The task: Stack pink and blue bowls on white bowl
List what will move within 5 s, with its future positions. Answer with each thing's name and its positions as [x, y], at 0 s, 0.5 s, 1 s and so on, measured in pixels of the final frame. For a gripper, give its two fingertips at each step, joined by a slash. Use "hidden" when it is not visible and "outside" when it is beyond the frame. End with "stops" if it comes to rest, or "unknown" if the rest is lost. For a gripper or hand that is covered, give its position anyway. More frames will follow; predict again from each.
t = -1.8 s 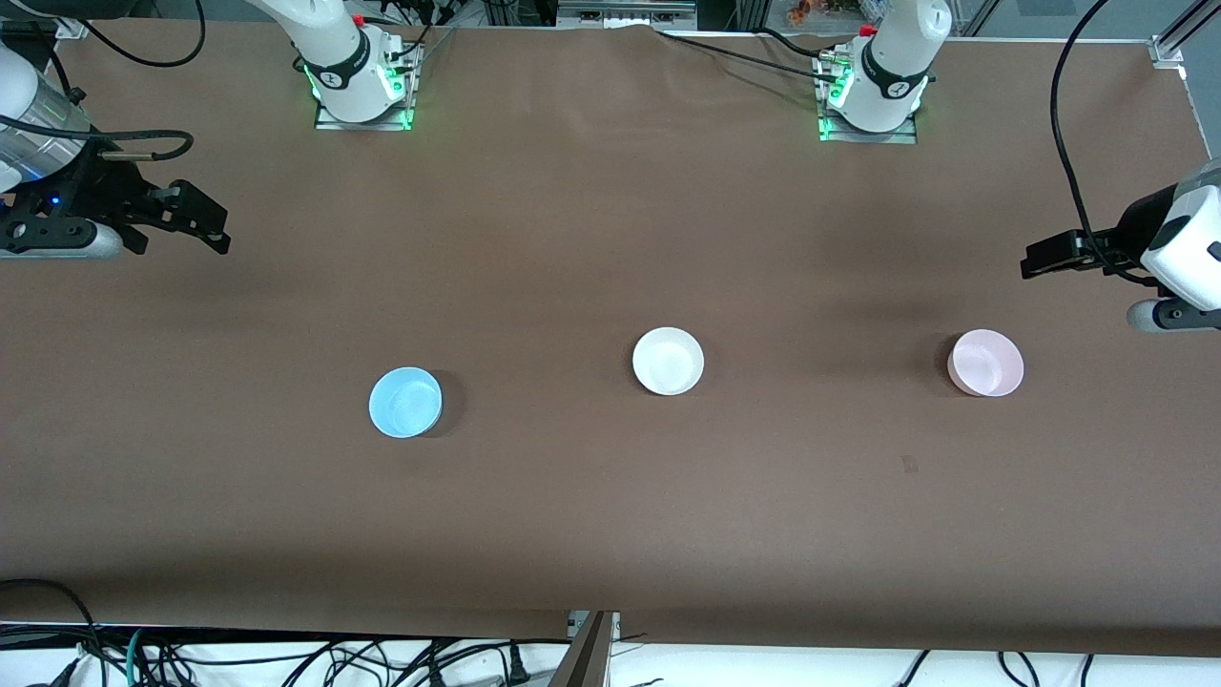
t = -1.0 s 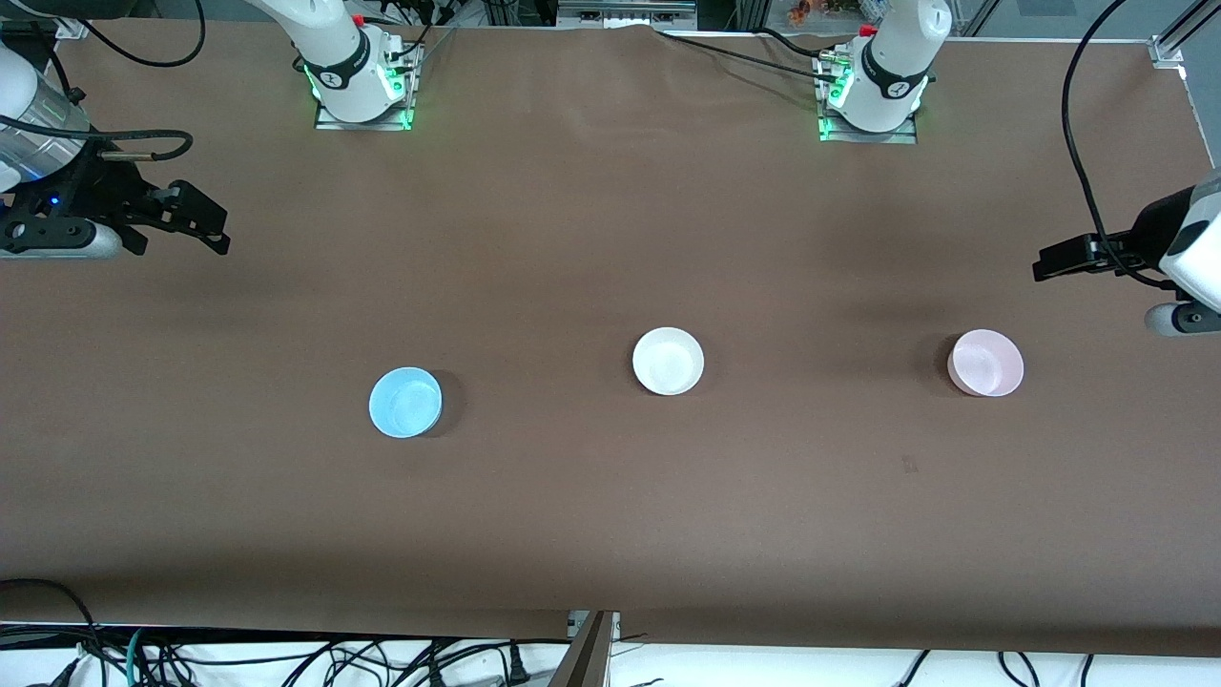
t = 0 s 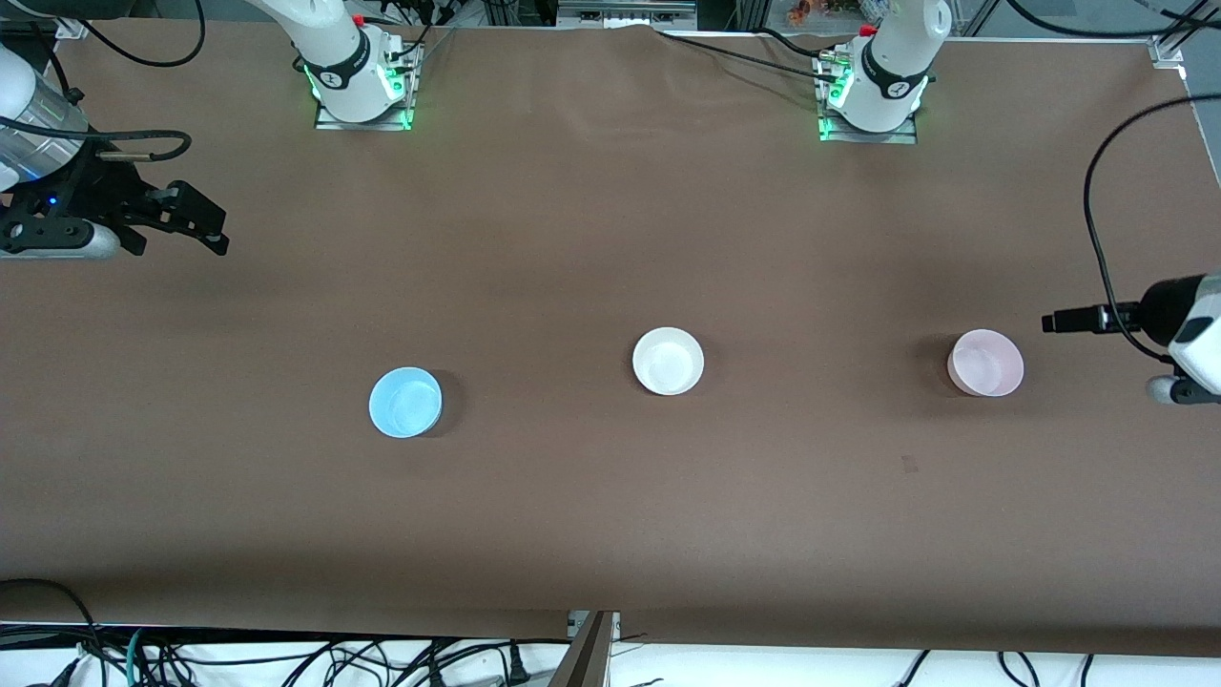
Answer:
pink bowl: [986, 363] [986, 363] [986, 363] [986, 363] [986, 363] [985, 363] [974, 367] [913, 380] [789, 375] [706, 361] [675, 354]
blue bowl: [404, 403] [404, 403] [404, 403] [404, 403] [404, 403] [404, 403] [404, 403] [406, 403] [392, 375] [367, 335] [359, 318]
robot's left gripper: [1046, 325]/[1106, 322] [1029, 370]/[1077, 371] [1013, 392]/[1055, 395] [999, 377]/[1037, 382] [1002, 368]/[1026, 370] [1001, 366]/[1015, 366] [1005, 365]/[1007, 366] [941, 383]/[942, 383] [814, 380]/[815, 380] [731, 363]/[732, 363] [703, 356]/[705, 356]
robot's right gripper: [145, 249]/[221, 250] [143, 254]/[218, 254] [133, 260]/[207, 262] [152, 273]/[225, 272] [228, 331]/[293, 327] [310, 403]/[364, 400] [347, 409]/[392, 407] [371, 407]/[389, 406] [371, 393]/[372, 392] [318, 326]/[319, 325] [322, 323]/[323, 323]

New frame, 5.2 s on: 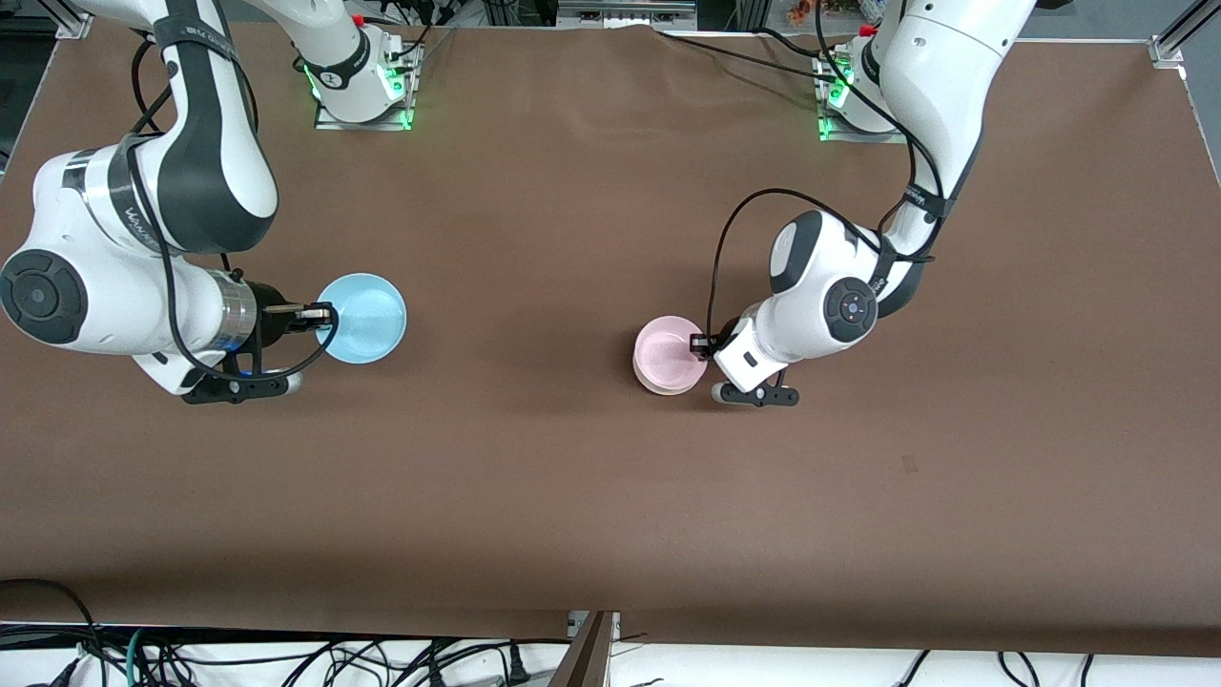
blue bowl: [361, 319] [362, 319] [364, 319] [368, 319] [372, 319] [418, 321] [588, 340] [674, 347] [673, 352] [672, 357] [668, 361]
robot's left gripper: [700, 354]/[702, 355] [696, 350]/[697, 351] [697, 353]/[699, 353] [699, 360]/[701, 360] [697, 365]/[712, 366] [754, 374]/[802, 371] [923, 363]/[983, 353] [1018, 276]/[1090, 267] [1033, 256]/[1106, 247] [1043, 266]/[1117, 256] [1035, 273]/[1101, 263]
robot's right gripper: [323, 323]/[325, 322] [325, 322]/[327, 322] [328, 322]/[329, 322] [329, 323]/[330, 323] [332, 323]/[334, 323] [383, 322]/[384, 322] [550, 333]/[551, 333] [643, 337]/[644, 338] [641, 344]/[642, 344] [640, 347]/[643, 347] [612, 358]/[647, 370]

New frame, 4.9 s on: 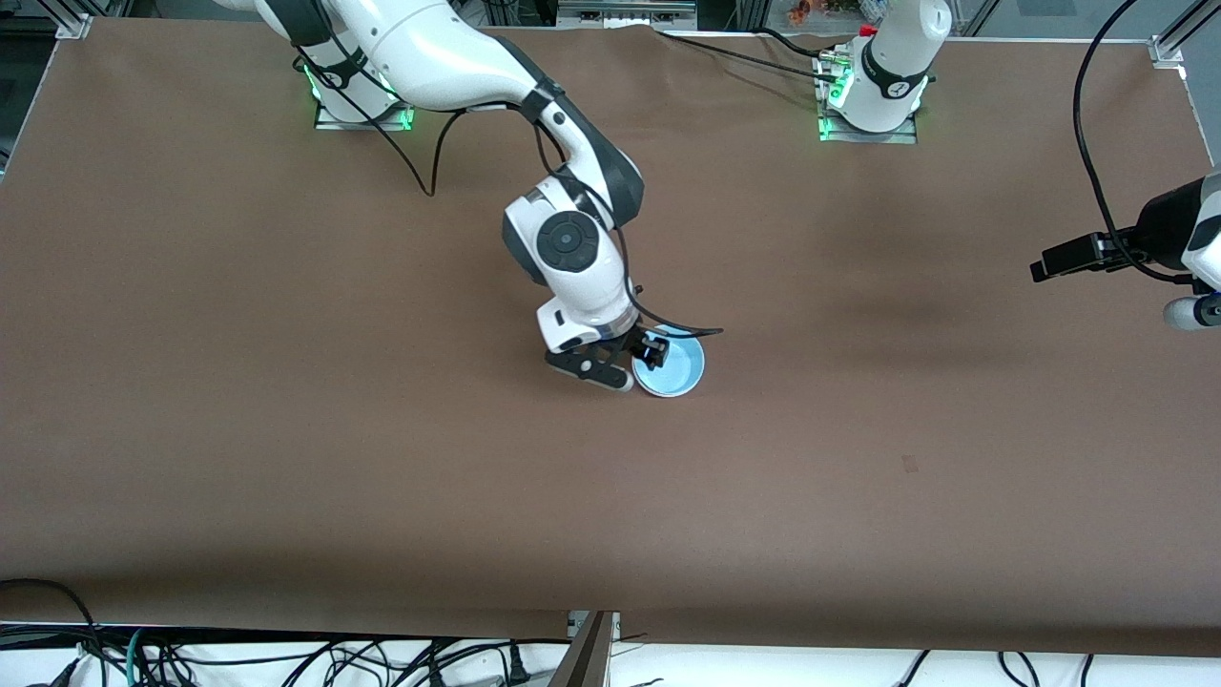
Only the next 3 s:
robot's right gripper: [622, 354]/[652, 364] [531, 365]/[587, 382] [515, 355]/[572, 372] [495, 349]/[554, 364] [304, 233]/[371, 237] [211, 217]/[285, 210] [172, 223]/[247, 213]

